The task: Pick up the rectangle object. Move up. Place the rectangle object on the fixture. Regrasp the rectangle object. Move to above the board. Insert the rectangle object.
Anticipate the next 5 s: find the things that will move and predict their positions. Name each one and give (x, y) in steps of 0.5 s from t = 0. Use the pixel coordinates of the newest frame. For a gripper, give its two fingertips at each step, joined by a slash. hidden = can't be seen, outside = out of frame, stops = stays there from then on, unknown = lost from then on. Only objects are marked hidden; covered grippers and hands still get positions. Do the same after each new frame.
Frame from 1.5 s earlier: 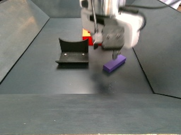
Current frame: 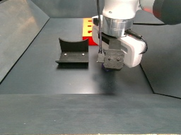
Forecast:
purple rectangular block: (114, 63) (113, 63) (113, 59) (114, 51) (117, 38) (120, 22) (108, 21) (94, 23) (83, 19) (72, 13) (72, 12)
gripper: (107, 64)/(113, 69) (106, 64)/(113, 69) (105, 61)/(112, 66) (106, 52)/(113, 57) (107, 40)/(115, 45) (110, 24)/(119, 28) (100, 23)/(109, 27) (88, 26)/(97, 28) (78, 28)/(88, 28) (66, 18)/(77, 19) (66, 18)/(78, 17)

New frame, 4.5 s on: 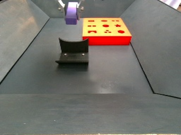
purple rectangular block: (72, 13) (72, 12) (73, 20) (74, 32) hidden hidden (74, 49) stops
gripper: (66, 18)/(77, 19) (66, 18)/(78, 17) (67, 23)/(78, 23) (69, 41)/(79, 40) (68, 53)/(77, 53) (62, 54)/(82, 54) (59, 43)/(81, 43) (57, 29)/(81, 28) (58, 5)/(82, 3) (59, 5)/(83, 3) (59, 6)/(83, 3)

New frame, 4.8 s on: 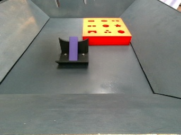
purple rectangular block: (74, 49) (74, 49) (74, 49) (74, 49) (74, 49) (74, 49) (74, 49) (73, 46) (71, 36) (67, 17) (63, 4)
gripper: (59, 6)/(83, 3) (59, 6)/(83, 4) (59, 5)/(84, 3) (59, 4)/(85, 2) (60, 11)/(85, 9) (63, 28)/(85, 26) (64, 41)/(85, 40) (70, 45)/(79, 45) (66, 32)/(76, 32) (61, 11)/(73, 13) outside

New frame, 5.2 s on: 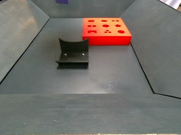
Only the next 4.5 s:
purple rectangular block: (62, 1) hidden hidden hidden hidden (98, 2) (96, 8) (92, 9) (90, 10) (92, 12)
gripper: outside outside outside outside outside outside (92, 6)/(99, 6) (88, 7)/(95, 7) (87, 8)/(93, 8) (88, 10)/(94, 9)

